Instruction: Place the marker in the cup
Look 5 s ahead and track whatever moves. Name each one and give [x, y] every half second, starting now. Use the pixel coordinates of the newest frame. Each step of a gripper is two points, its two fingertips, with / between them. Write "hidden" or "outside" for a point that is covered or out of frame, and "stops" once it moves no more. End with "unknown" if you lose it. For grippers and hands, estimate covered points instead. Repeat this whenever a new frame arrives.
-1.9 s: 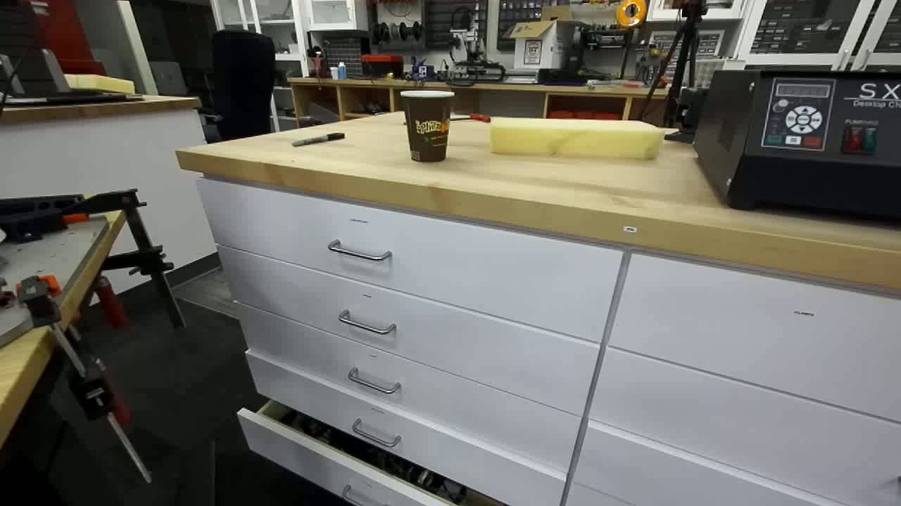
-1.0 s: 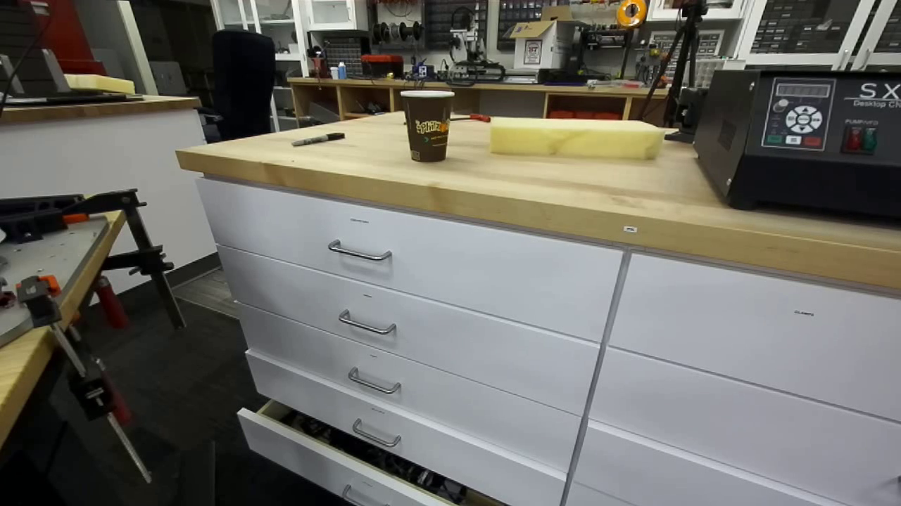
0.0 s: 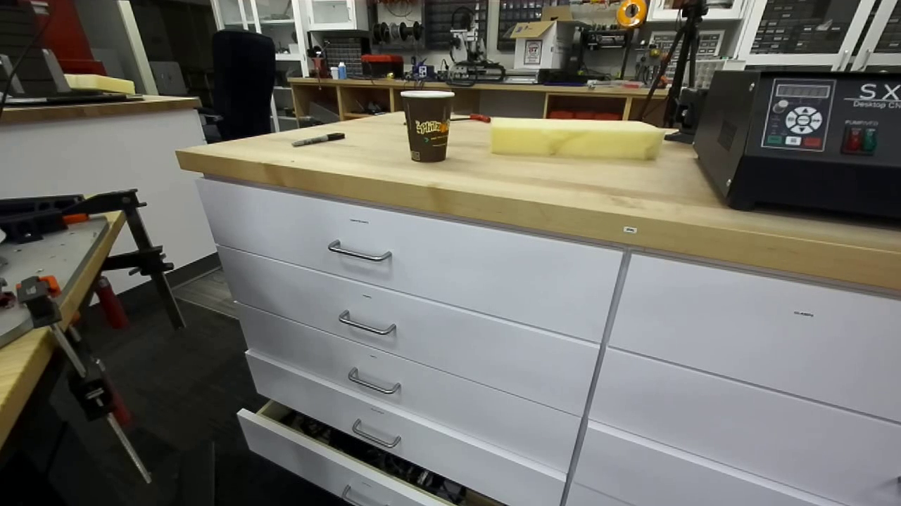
robot gripper: outside outside outside outside [191, 38]/[231, 41] [209, 73]/[249, 78] [231, 97]/[271, 105] [277, 119]/[316, 128] [309, 130]/[346, 139] [315, 131]/[353, 140] [306, 129]/[343, 137]

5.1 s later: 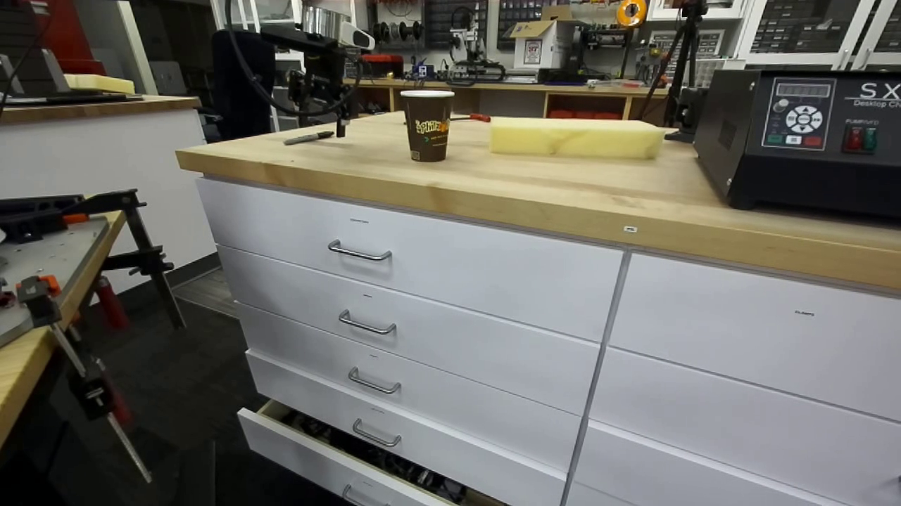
black and gray marker: [308, 138] [309, 138] [310, 138] [307, 138] [313, 129] [321, 118] [359, 97] [386, 81] [402, 75] [414, 75] [425, 73]
robot gripper: [304, 128]/[341, 136] [301, 132]/[329, 139] [297, 136]/[317, 142] [298, 136]/[307, 141] [306, 127]/[315, 131] [316, 117]/[325, 121] [353, 96]/[362, 99] [382, 78]/[390, 82] [396, 73]/[405, 77] [405, 73]/[414, 76] [415, 70]/[425, 73]

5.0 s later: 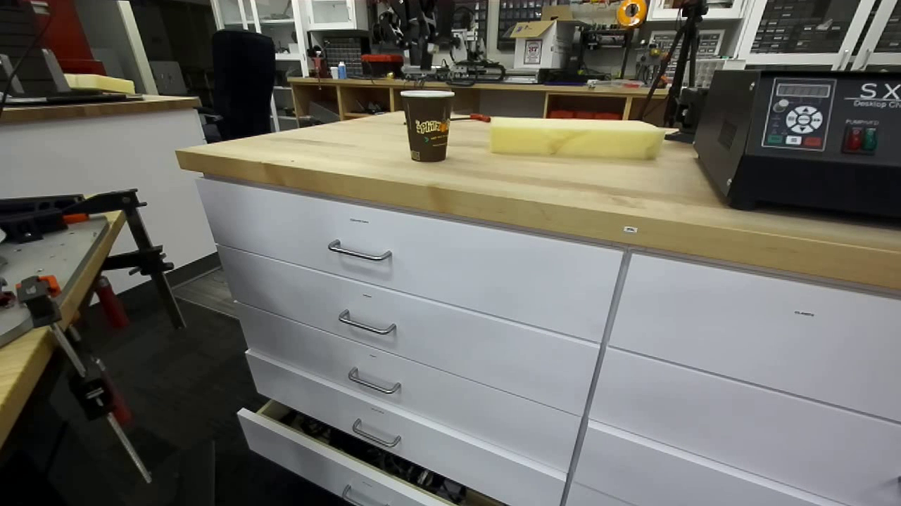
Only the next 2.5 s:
black and gray marker: [425, 73] [420, 69] [403, 66] [395, 66] [394, 76] [399, 84]
robot gripper: [415, 70]/[425, 73] [416, 67]/[426, 70] [403, 65]/[411, 69] [395, 66]/[403, 72] [393, 74]/[401, 79] [397, 82]/[405, 87]

